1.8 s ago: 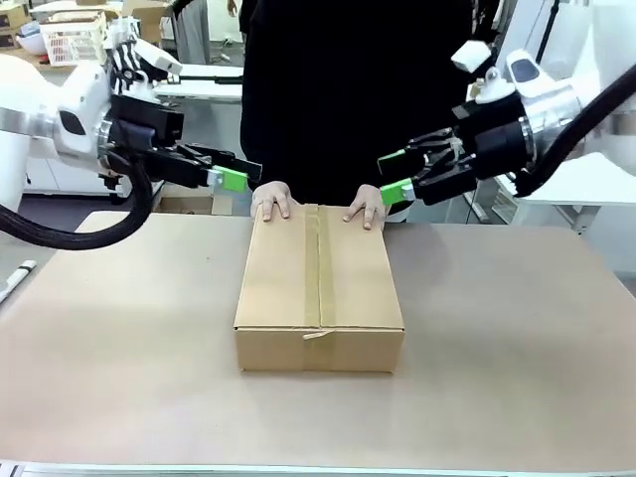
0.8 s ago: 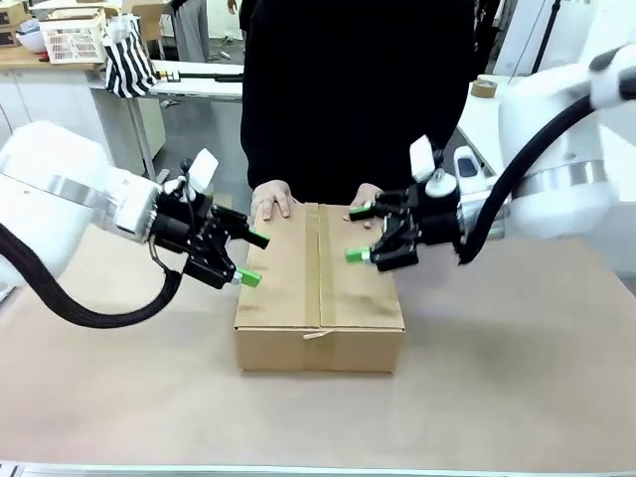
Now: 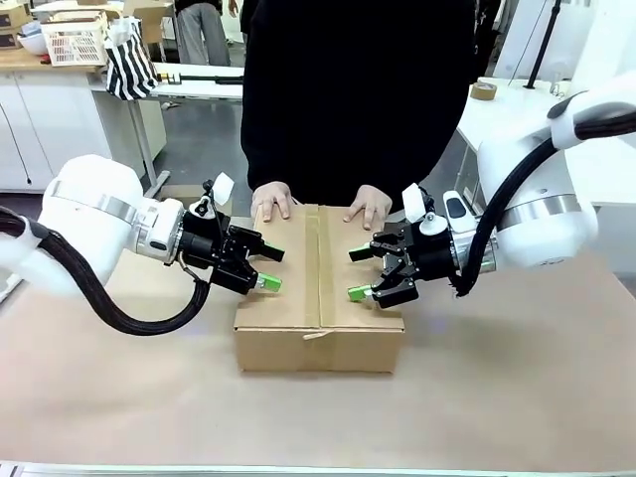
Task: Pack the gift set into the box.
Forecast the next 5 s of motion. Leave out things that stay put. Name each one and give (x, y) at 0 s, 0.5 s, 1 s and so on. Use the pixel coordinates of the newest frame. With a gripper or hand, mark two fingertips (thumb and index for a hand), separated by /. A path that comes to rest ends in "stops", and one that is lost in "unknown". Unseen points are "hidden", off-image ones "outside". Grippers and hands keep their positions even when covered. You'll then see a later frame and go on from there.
brown packing tape roll: (483, 90) (483, 90) (483, 90) (483, 90) (483, 90) (483, 90) (488, 89) (478, 79) (405, 80) (355, 94) (367, 110)
hand on the left: (296, 206)/(286, 218) (296, 206)/(286, 218) (296, 206)/(286, 218) (296, 206)/(285, 218) outside outside (415, 180)/(404, 192) (420, 142)/(420, 155) (387, 93)/(400, 110) (349, 69)/(354, 95) (365, 80)/(373, 85)
hand on the right: (345, 221)/(367, 229) (345, 221)/(367, 229) (345, 221)/(367, 229) (359, 213)/(377, 220) (420, 169)/(427, 170) (451, 106)/(459, 101) (484, 93)/(493, 84) (472, 89)/(479, 75) (415, 76)/(412, 84) (375, 89)/(367, 112) (384, 118)/(373, 134)

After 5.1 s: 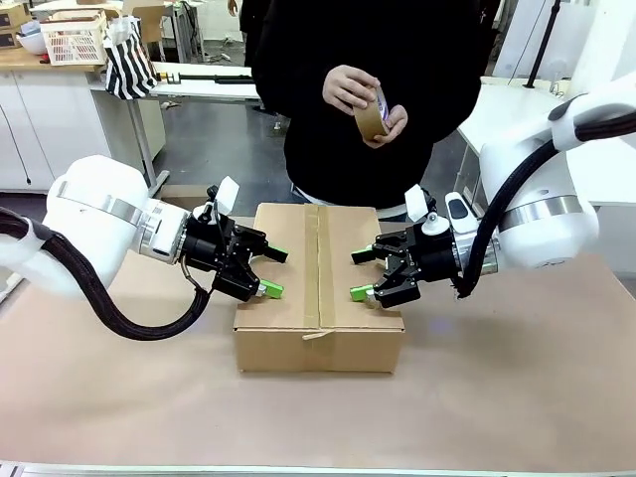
brown packing tape roll: (371, 113) (366, 117) (360, 109) (355, 112) (347, 133) (340, 140) (330, 148) (322, 163) (322, 191) (321, 202) (320, 207)
hand on the left: (370, 83)/(380, 83) (359, 91)/(369, 93) (346, 92)/(357, 104) (342, 97)/(348, 112) (346, 92)/(350, 103) (344, 113)/(347, 120) (331, 134)/(335, 141) (320, 191)/(325, 203) (323, 298)/(325, 308) (323, 337)/(323, 347) (331, 346)/(325, 356)
hand on the right: (388, 123)/(376, 138) (381, 128)/(367, 142) (379, 104)/(371, 125) (368, 88)/(369, 112) (348, 104)/(354, 118) (340, 108)/(348, 125) (320, 117)/(341, 138) (318, 137)/(335, 156) (316, 168)/(335, 186) (314, 183)/(334, 199) (315, 189)/(333, 203)

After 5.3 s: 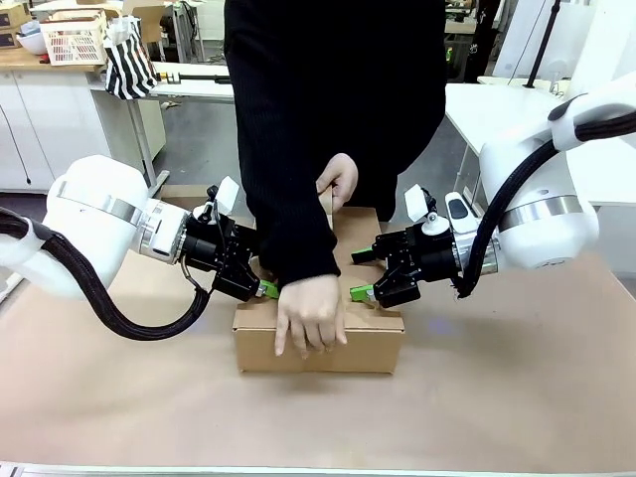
brown packing tape roll: (320, 207) (318, 195) (318, 179) (320, 185) (321, 195) (338, 203) hidden hidden hidden hidden hidden
hand on the left: (345, 343)/(331, 350) (342, 282)/(327, 318) (340, 250)/(329, 280) (337, 228)/(331, 255) (337, 218)/(331, 242) (333, 210)/(331, 229) (324, 208)/(329, 219) (322, 205)/(330, 218) outside outside outside
hand on the right: (317, 189)/(333, 203) (314, 175)/(331, 190) (315, 160)/(330, 175) (319, 174)/(332, 184) (319, 183)/(332, 194) (332, 189)/(346, 200) (400, 198)/(411, 210) outside outside outside outside

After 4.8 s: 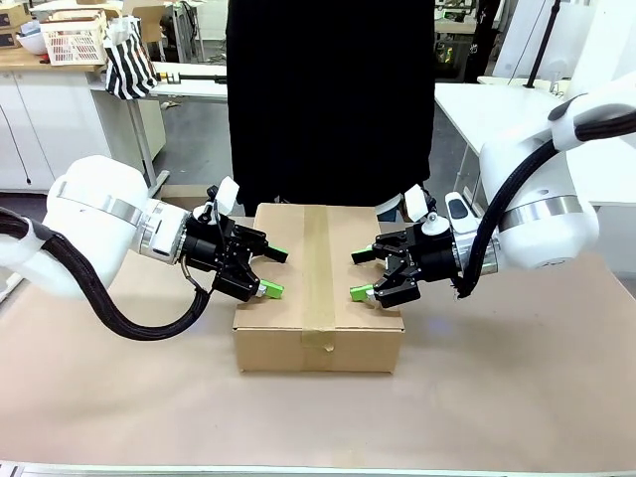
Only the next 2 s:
robot's left gripper: (283, 294)/(289, 259) (285, 283)/(292, 254) (240, 203)/(252, 215) (147, 178)/(173, 214) (123, 184)/(154, 220)
robot's right gripper: (351, 262)/(350, 294) (350, 262)/(349, 290) (391, 209)/(396, 206) (500, 196)/(508, 172) (522, 198)/(533, 171)

